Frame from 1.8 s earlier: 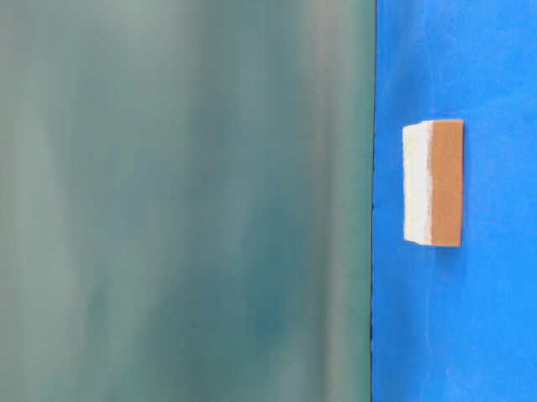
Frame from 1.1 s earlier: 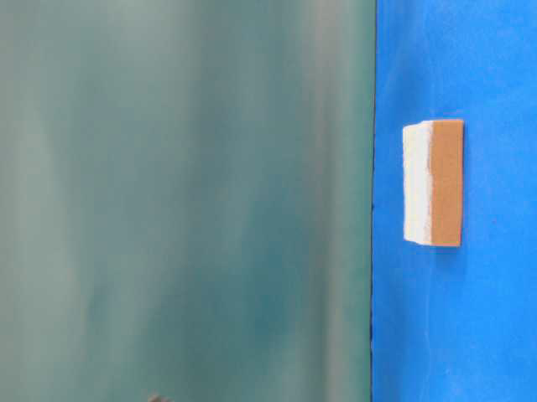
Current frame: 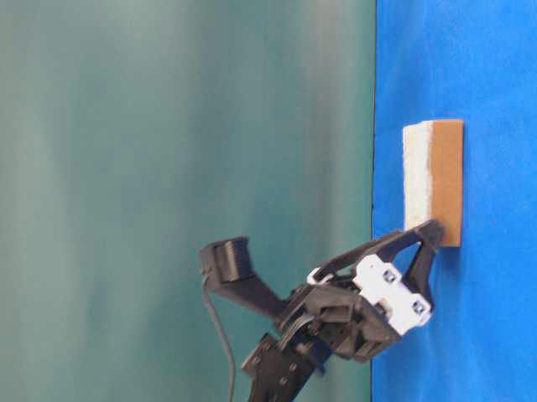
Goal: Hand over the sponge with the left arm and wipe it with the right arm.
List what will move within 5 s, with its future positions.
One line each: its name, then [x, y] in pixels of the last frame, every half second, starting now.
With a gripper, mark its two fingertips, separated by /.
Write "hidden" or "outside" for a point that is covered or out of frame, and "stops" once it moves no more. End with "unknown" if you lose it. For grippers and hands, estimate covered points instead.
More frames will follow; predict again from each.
orange and white sponge: [433, 183] [433, 182] [399, 189] [357, 200] [324, 211] [327, 211] [329, 212] [332, 214] [334, 216] [333, 208] [327, 201]
left gripper: [440, 224]/[404, 232] [455, 216]/[436, 221] [413, 226]/[396, 231] [369, 244]/[354, 246] [343, 262]/[330, 259] [346, 263]/[332, 260] [346, 263]/[332, 260] [346, 263]/[332, 260] [346, 263]/[332, 260] [332, 250]/[308, 252] [219, 331]/[207, 322]
right gripper: outside outside outside outside outside outside [233, 107]/[229, 121] [279, 142]/[272, 148] [324, 177]/[316, 176] [333, 178]/[324, 175] [327, 169]/[319, 168]

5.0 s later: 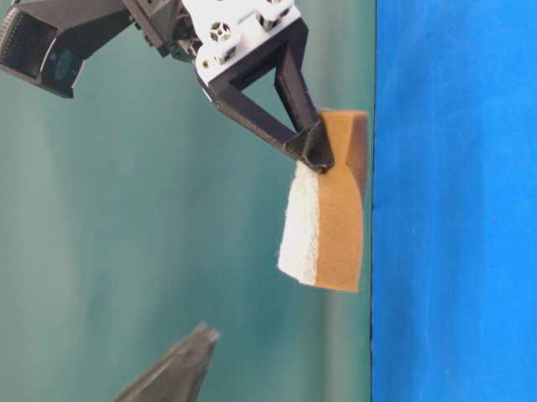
orange and white sponge: [326, 201] [392, 196] [412, 184] [432, 173] [440, 172] [499, 190] [499, 185] [446, 164] [476, 178] [505, 191] [515, 193]
left gripper: [215, 333]/[203, 325] [181, 364]/[165, 357] stops
right gripper: [327, 169]/[319, 168] [387, 163]/[376, 158] [408, 156]/[397, 153] [428, 150]/[418, 148] [446, 152]/[436, 149] [505, 148]/[502, 147] [499, 144]/[495, 143] [442, 143]/[432, 142] [479, 144]/[469, 143] [516, 145]/[507, 144] [524, 146]/[515, 146]

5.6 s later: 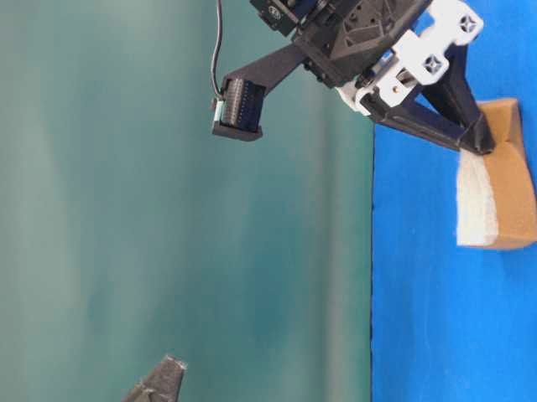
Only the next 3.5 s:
right gripper: [488, 151]/[477, 149] [505, 147]/[468, 147] [481, 151]/[440, 151] [334, 137]/[311, 141] [278, 127]/[263, 135] [216, 47]/[209, 67] outside outside

